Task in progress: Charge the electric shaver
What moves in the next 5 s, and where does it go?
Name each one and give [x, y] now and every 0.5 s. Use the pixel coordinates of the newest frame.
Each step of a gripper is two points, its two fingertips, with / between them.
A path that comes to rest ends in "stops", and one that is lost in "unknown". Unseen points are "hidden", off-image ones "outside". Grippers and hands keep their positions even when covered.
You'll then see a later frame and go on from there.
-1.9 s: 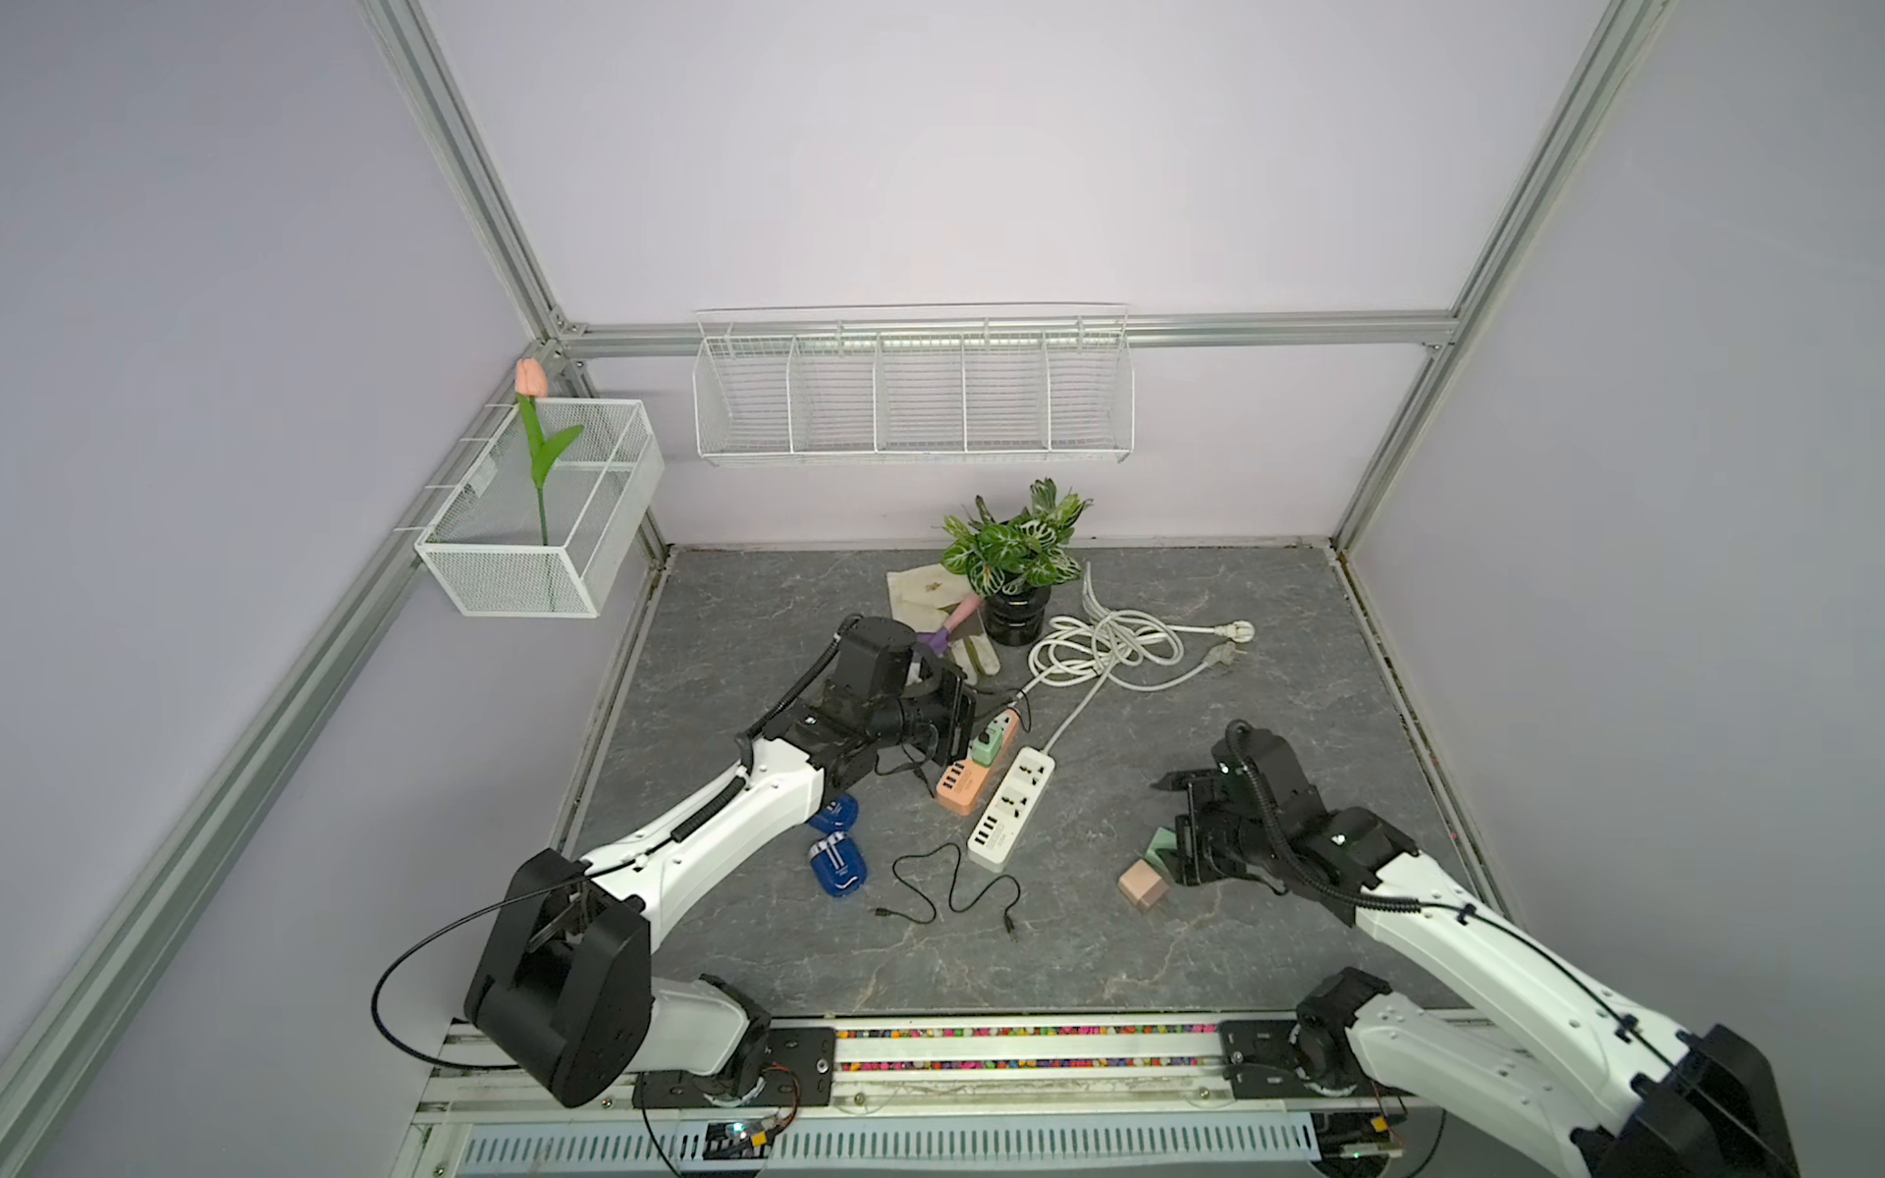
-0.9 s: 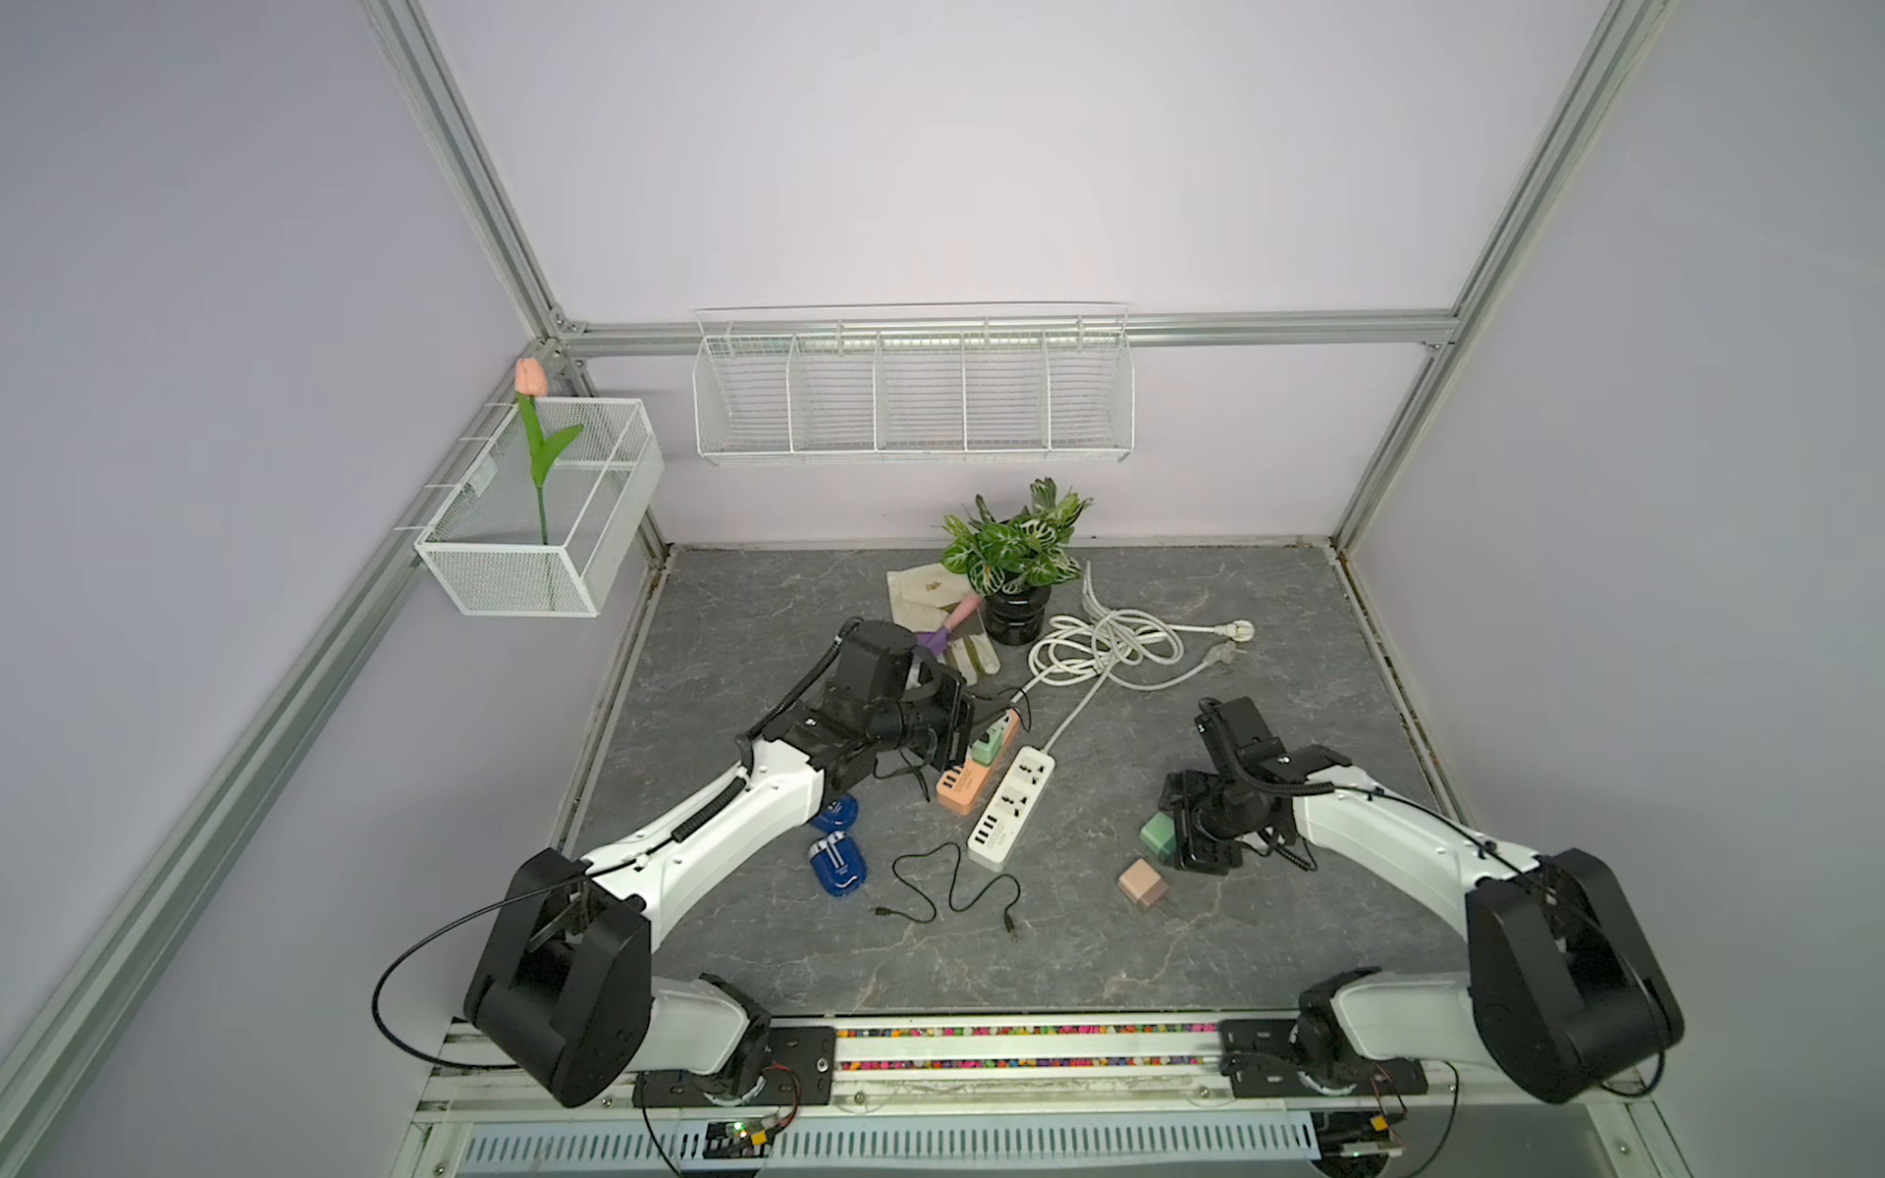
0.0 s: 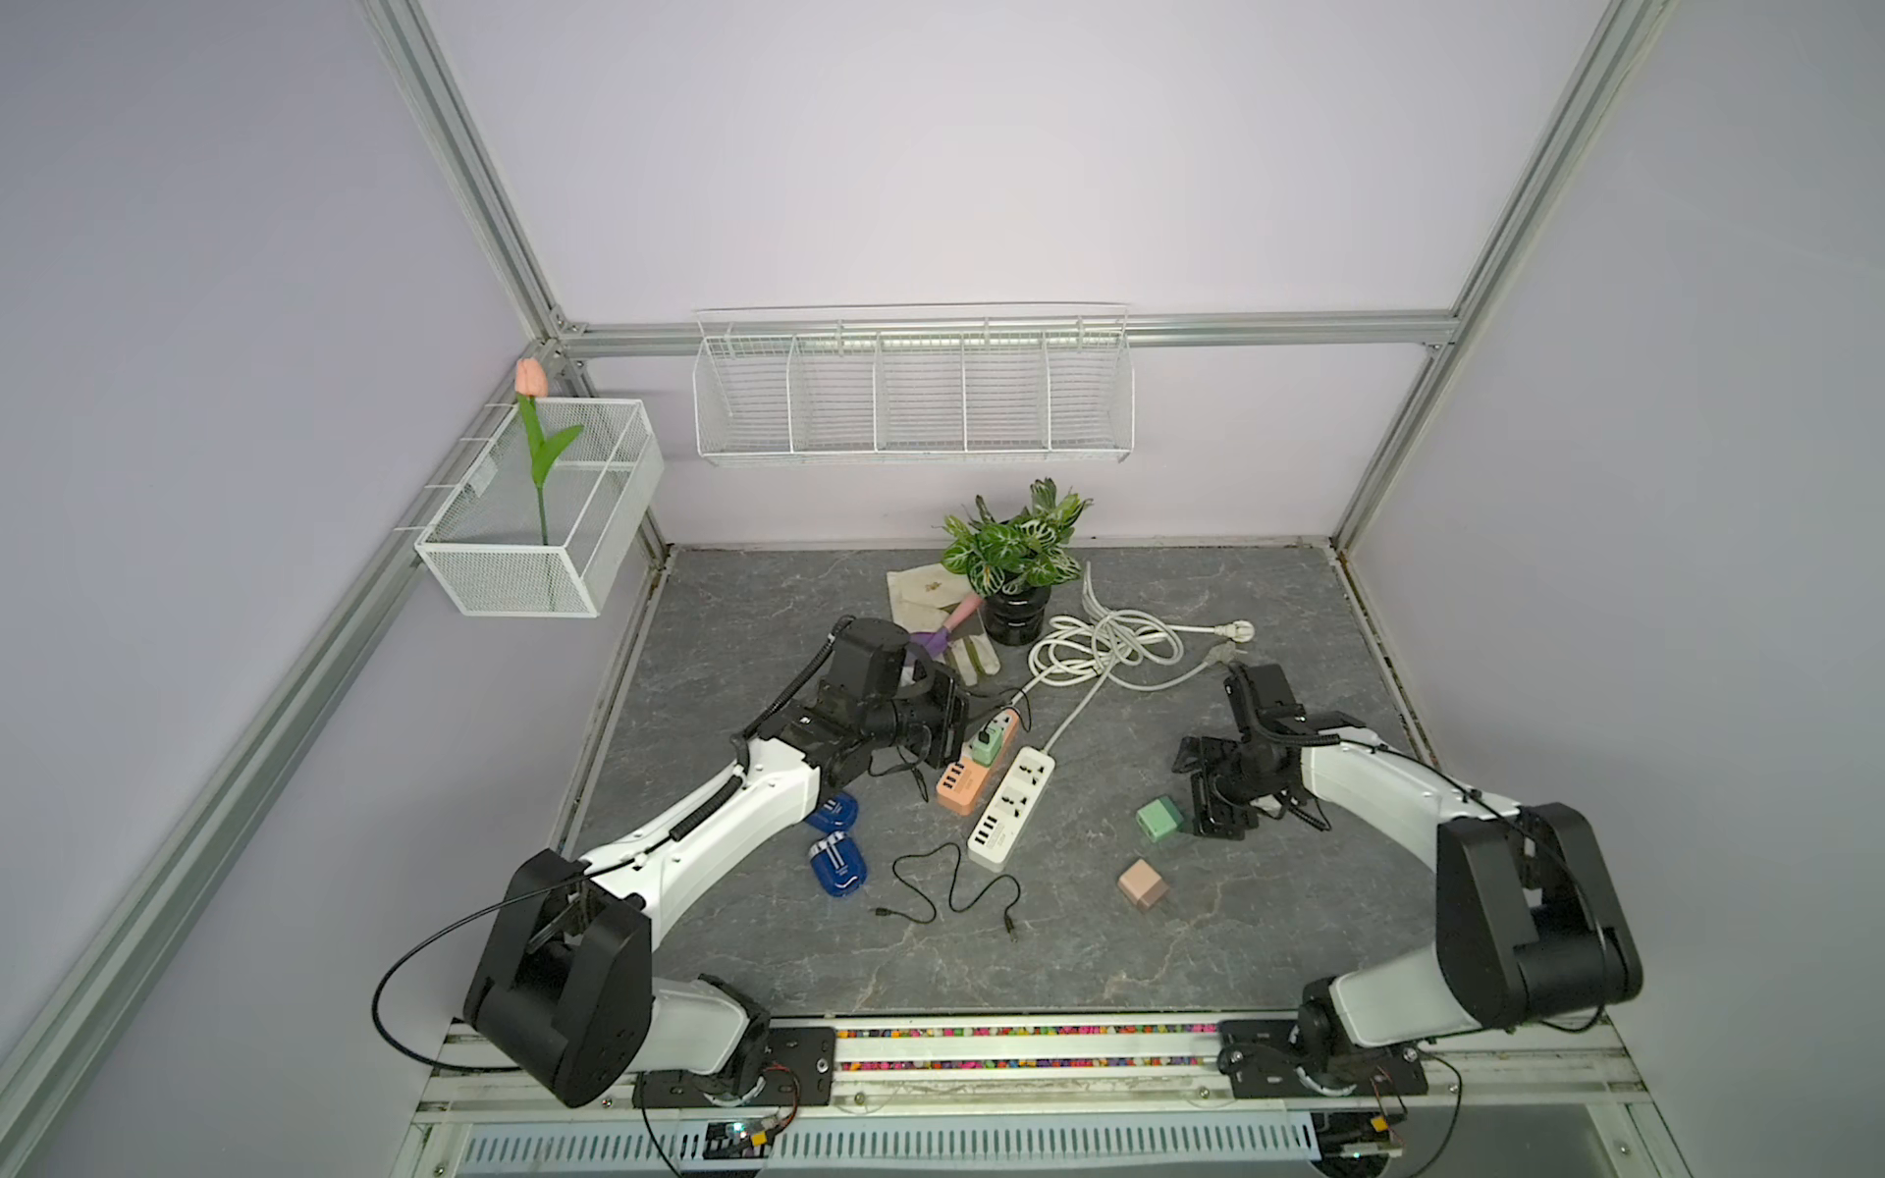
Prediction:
green charger plug: [1158, 819] [1158, 819] [1157, 811] [1123, 731] [1061, 626] stops
black charging cable: [942, 745] [942, 745] [942, 745] [944, 733] [948, 712] stops
robot's left gripper: [998, 706]/[998, 702] [998, 708]/[999, 704] [998, 708]/[998, 704] [1002, 691]/[1002, 688] [1015, 618]/[1015, 615] stops
robot's right gripper: [1176, 774]/[1183, 830] [1149, 784]/[1170, 838] [1146, 807]/[1161, 838] [1125, 693]/[1131, 723] [1050, 601]/[1042, 629] [1042, 597]/[1033, 624] [1040, 590]/[1031, 618] [1038, 605]/[1030, 633] stops

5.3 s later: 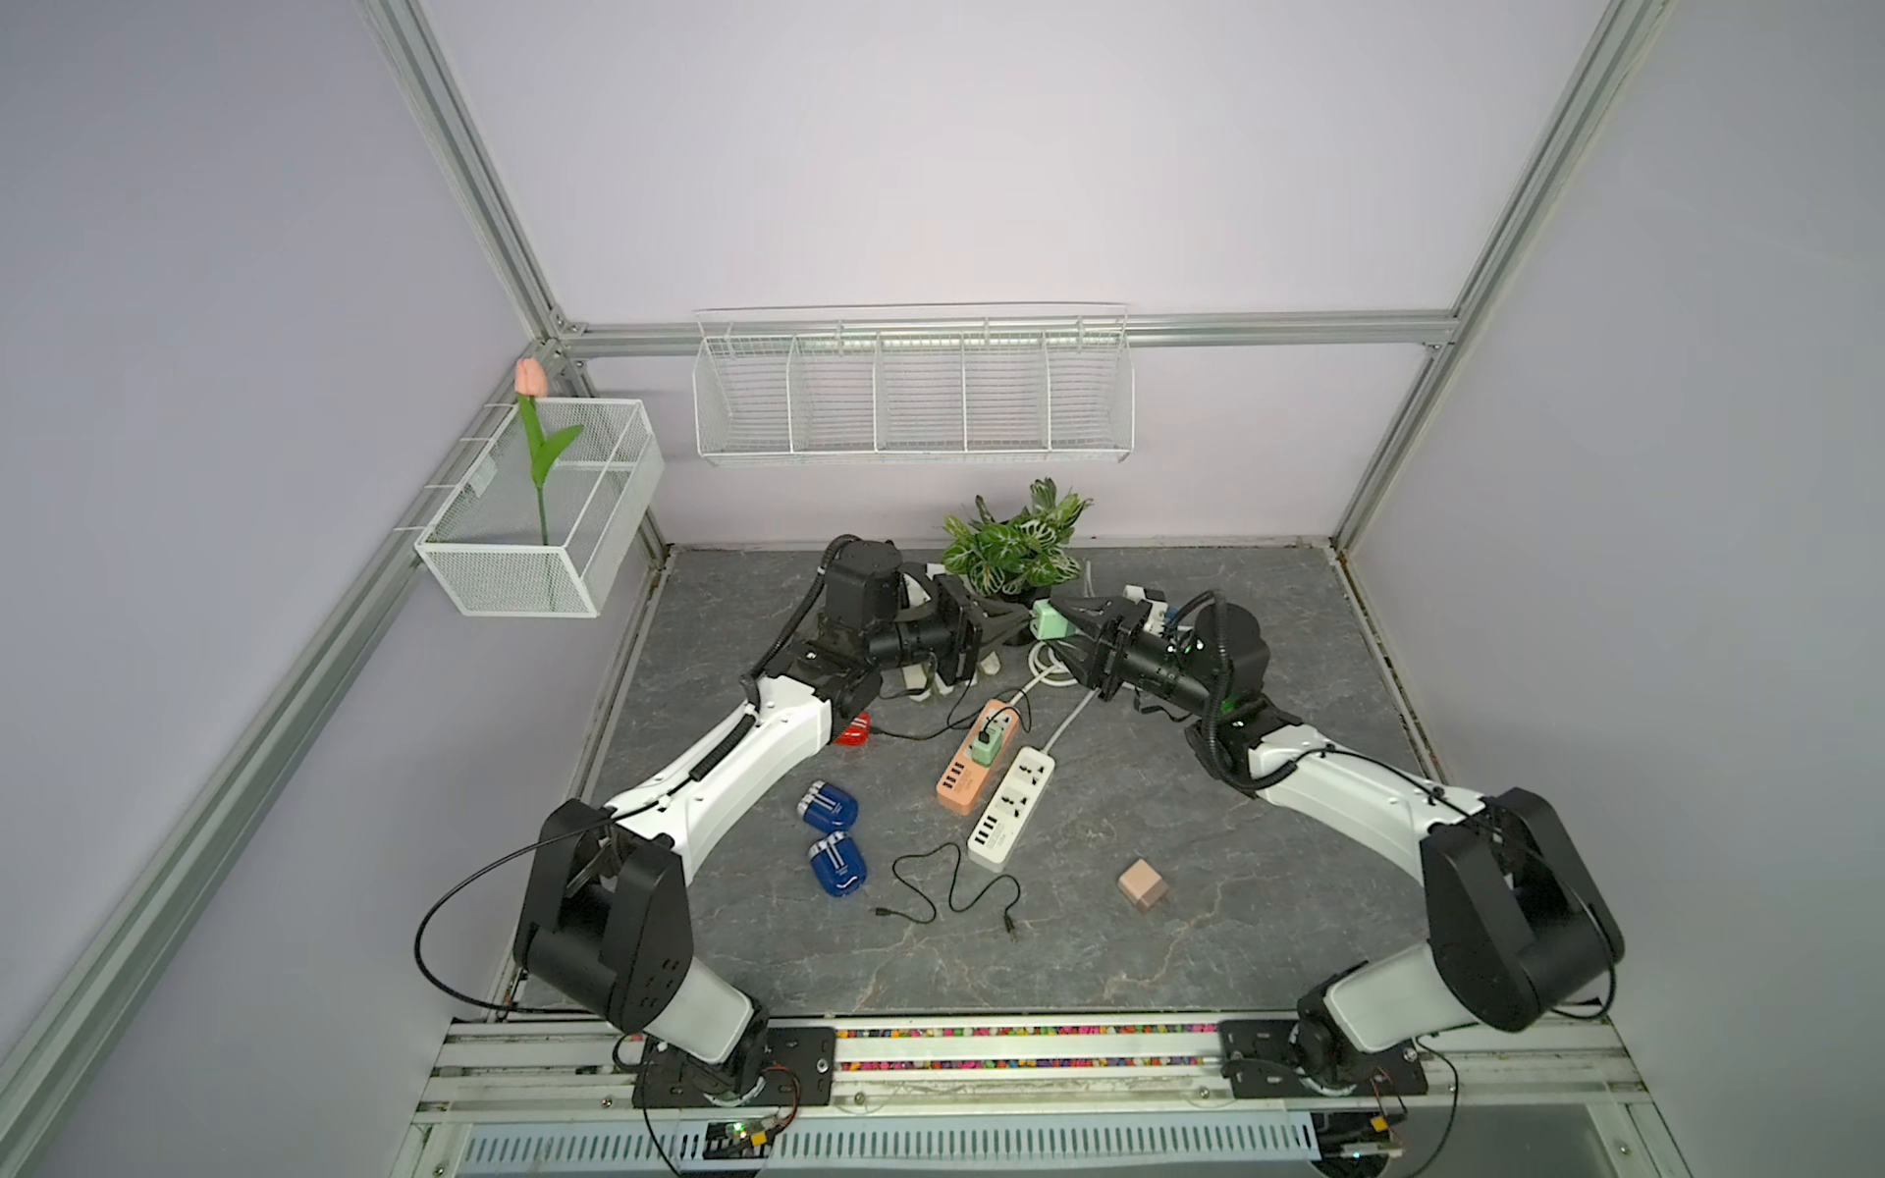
green charger plug: [1049, 621] [1052, 623] [1054, 621] [1054, 611] [1051, 616] [1049, 616] [1043, 618] [1044, 643] [1045, 668] [1040, 676] [1031, 675]
black charging cable: [957, 698] [959, 698] [960, 697] [960, 692] [960, 692] [960, 692] [960, 692] [953, 712] [945, 731] stops
robot's left gripper: [1024, 618]/[1025, 615] [1029, 624]/[1030, 621] [1029, 619]/[1030, 616] [1030, 611]/[1031, 608] [1032, 615]/[1033, 612] [1030, 614]/[1031, 611] [1026, 623]/[1030, 612] [998, 656]/[1022, 617] [970, 723]/[1006, 709] [997, 697]/[1036, 698] [1005, 687]/[1039, 689]
robot's right gripper: [1048, 601]/[1041, 629] [1054, 605]/[1047, 634] [1056, 603]/[1049, 631] [1056, 592]/[1047, 619] [1050, 597]/[1042, 624] [1044, 595]/[1037, 623] [1040, 599]/[1035, 627] [1041, 603]/[1035, 632] [1040, 644]/[1040, 677] [1034, 658]/[1034, 693] [1022, 660]/[1021, 695]

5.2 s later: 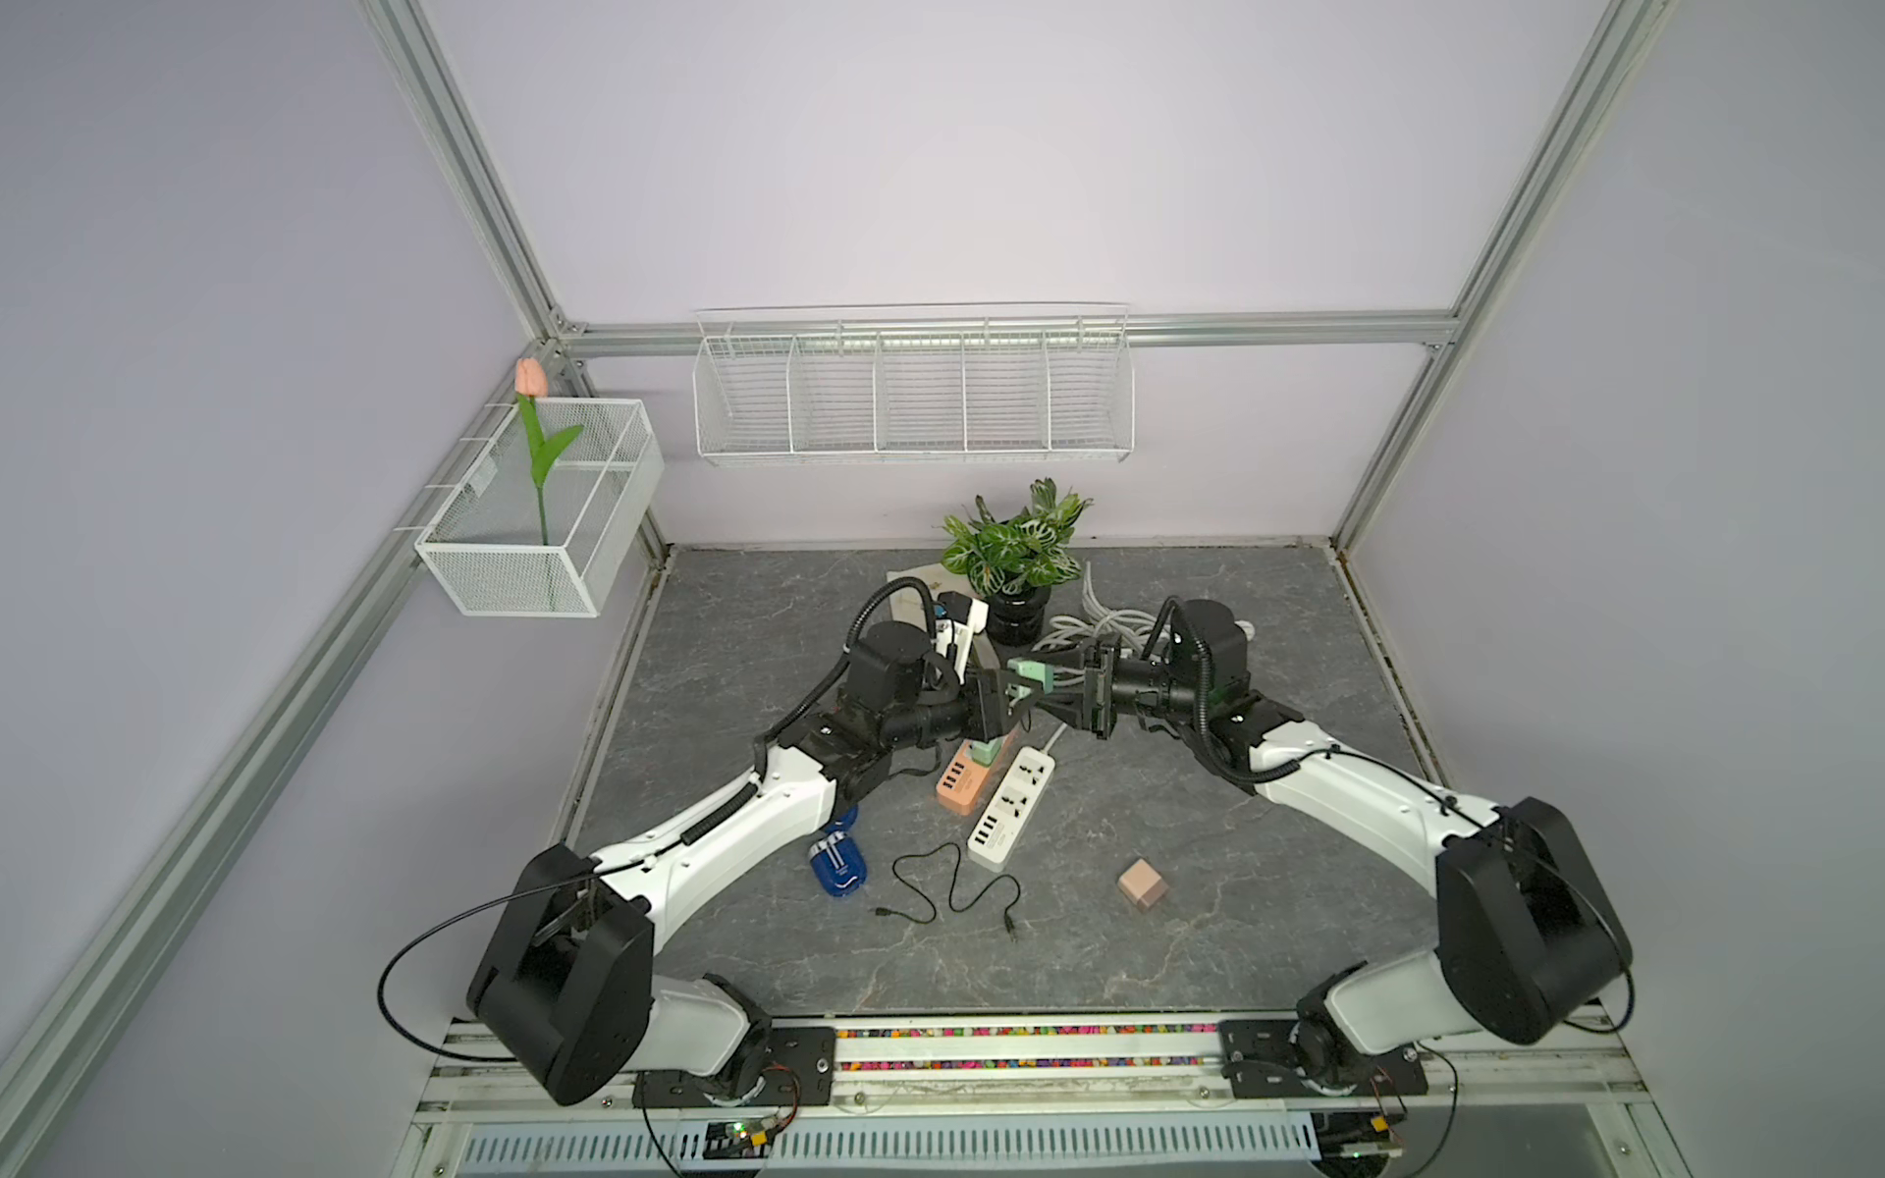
green charger plug: [1028, 674] [1025, 678] [1013, 669] hidden hidden hidden [1034, 769] stops
robot's left gripper: [1018, 686]/[1039, 687] [1015, 692]/[1029, 692] [1001, 683]/[1019, 684] [1017, 775]/[1036, 780] [1025, 767]/[1043, 772] [1028, 768]/[1046, 774] [1027, 773]/[1045, 779] [1028, 774]/[1046, 781] [1034, 725]/[1084, 732] [874, 735]/[895, 711] [872, 764]/[889, 752]
robot's right gripper: [1022, 658]/[1021, 693] [1036, 657]/[1035, 717] [1111, 621]/[1134, 674] [1132, 704]/[1170, 742] [1142, 723]/[1180, 761] [1144, 727]/[1181, 766] [1143, 732]/[1180, 771] [1142, 733]/[1179, 774] [1149, 722]/[1189, 762] [1054, 702]/[1100, 716] [1013, 707]/[1058, 715]

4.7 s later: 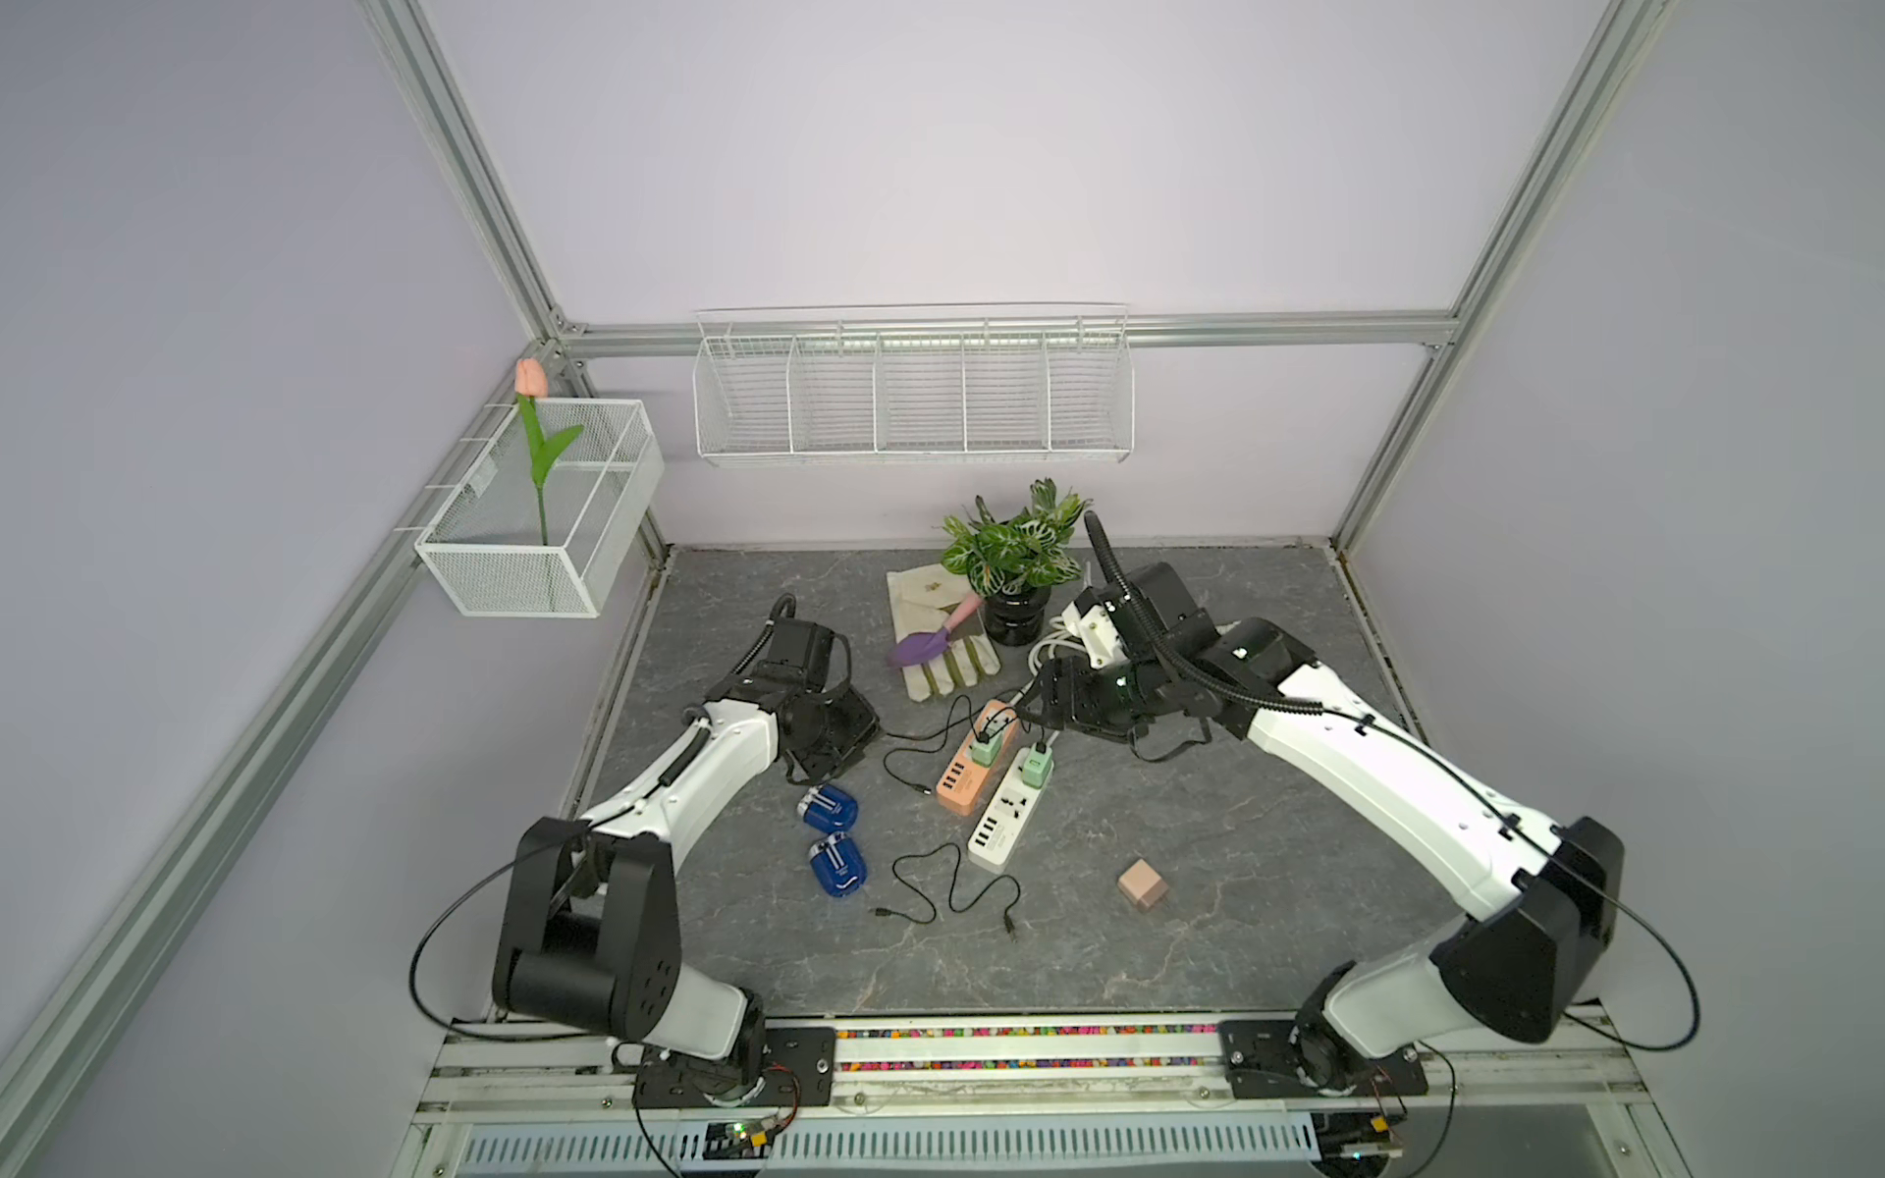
black charging cable: [931, 754] [931, 754] [931, 754] [942, 744] [962, 727] [984, 716] [1001, 718] [997, 706] stops
robot's left gripper: [864, 752]/[883, 732] [887, 771]/[904, 763] [879, 772]/[899, 766] [896, 766]/[897, 765] [912, 684]/[913, 684] [940, 693]/[941, 693] [965, 703]/[966, 703] [908, 678]/[957, 660] [951, 670]/[941, 616] [975, 625]/[965, 598] [959, 616]/[958, 613]
robot's right gripper: [1019, 710]/[1065, 720] [1013, 707]/[1058, 715] [1013, 708]/[1058, 716] [1017, 715]/[1062, 726] [999, 687]/[1037, 712] [967, 662]/[984, 717] [966, 679]/[968, 688] [982, 639]/[982, 642] [985, 591]/[984, 595] [983, 593]/[981, 596] [993, 612]/[991, 616]

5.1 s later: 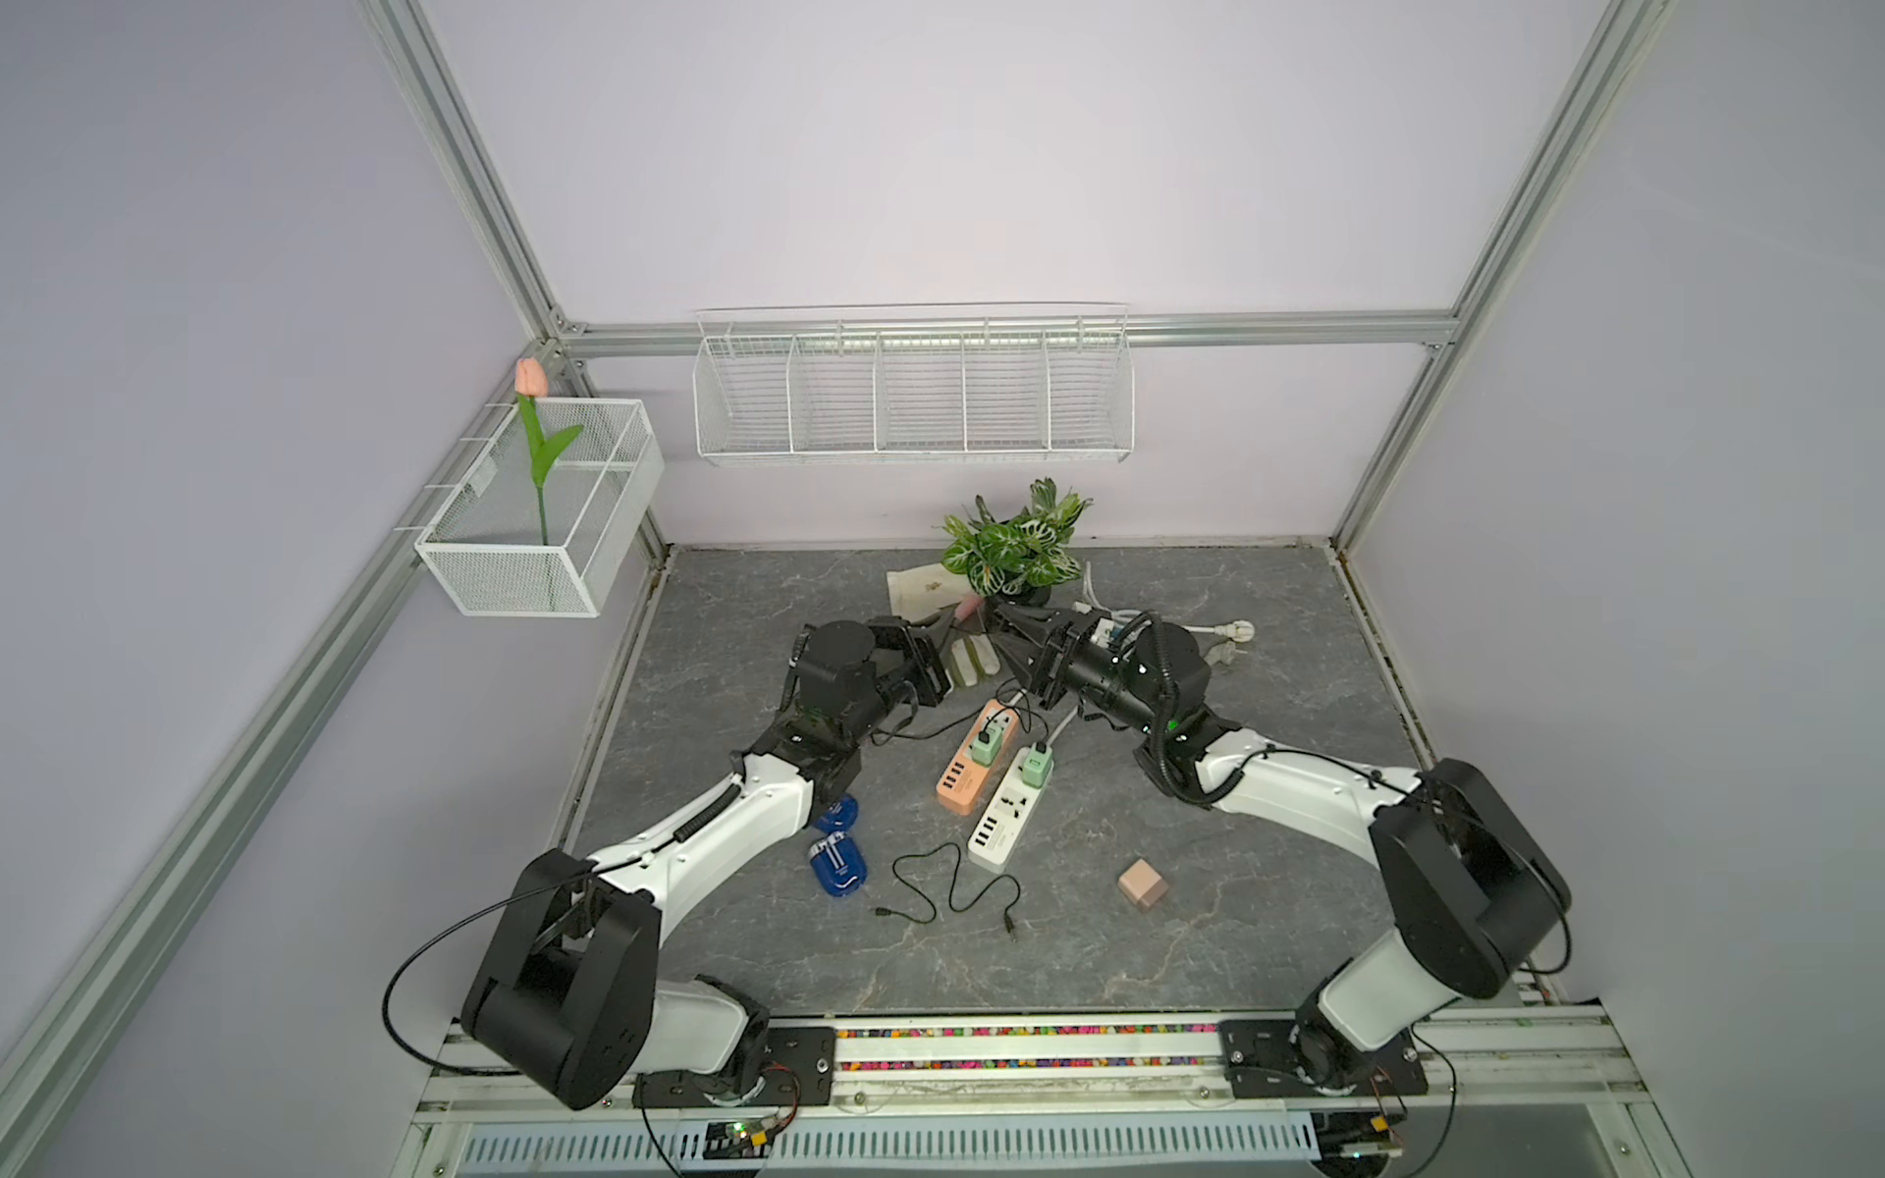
robot's right gripper: [1000, 606]/[990, 632] [977, 590]/[970, 632] [961, 616]/[960, 634] [964, 614]/[963, 618] [975, 621]/[975, 625] [982, 626]/[982, 629] [983, 630]/[983, 633] [989, 629]/[988, 633] [986, 635]/[985, 638] [986, 636]/[985, 639] [982, 628]/[979, 670]

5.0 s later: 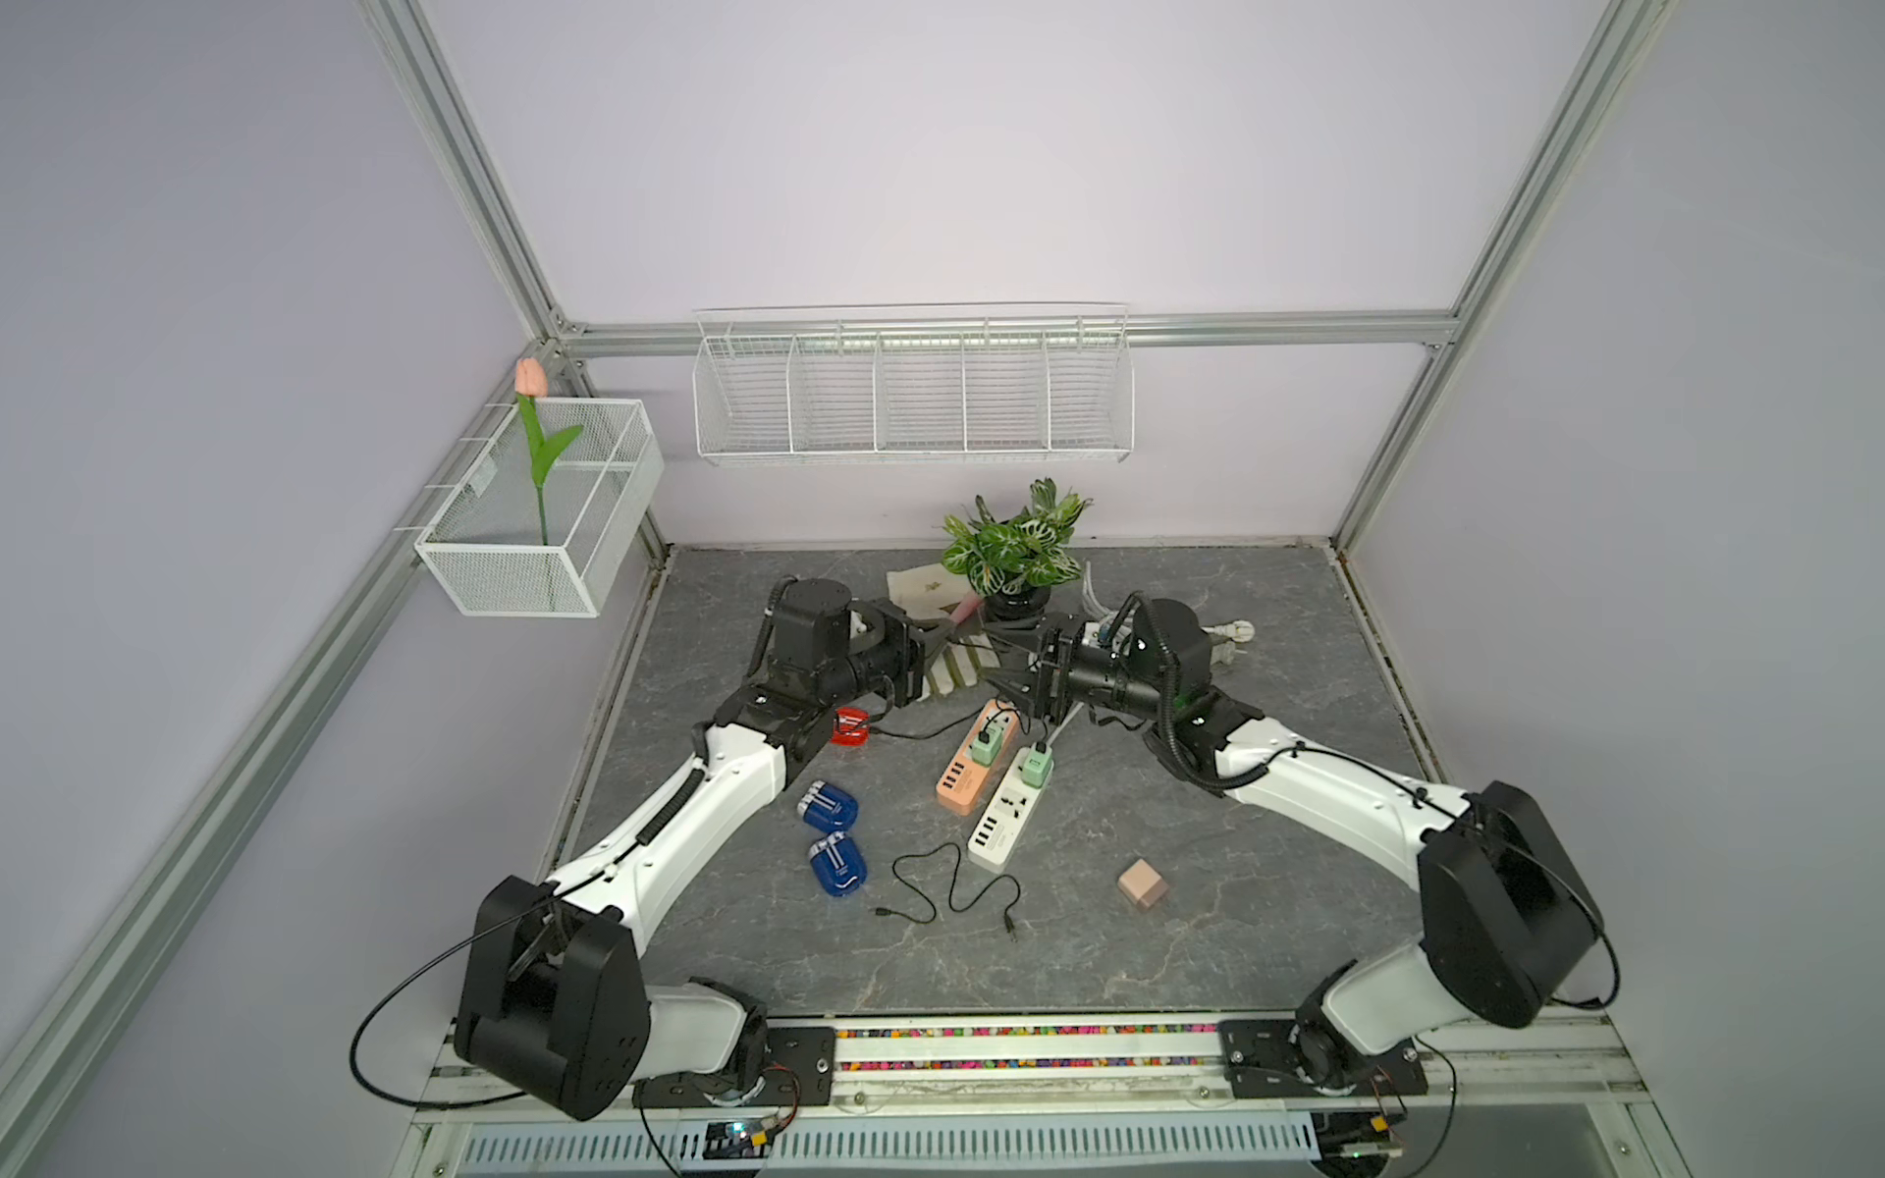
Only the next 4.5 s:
blue electric shaver: [828, 807] [828, 807] [828, 807] [828, 807] [828, 807] [828, 807] [828, 807] [826, 806] [832, 791] [868, 728]
robot's left gripper: [950, 626]/[950, 626] [945, 629]/[945, 628] [944, 630]/[944, 629] [944, 630]/[944, 630] [944, 635]/[944, 634] [822, 775]/[841, 721] [793, 831]/[823, 784] [808, 840]/[839, 796] [810, 793]/[834, 757] [855, 737]/[873, 695]
robot's right gripper: [982, 628]/[979, 671] [958, 620]/[955, 650] [947, 635]/[947, 646] [948, 636]/[947, 647] [948, 642]/[948, 647] [965, 672]/[966, 676] [971, 682]/[972, 686] [973, 679]/[974, 683] [961, 680]/[961, 683] [936, 707]/[936, 710]

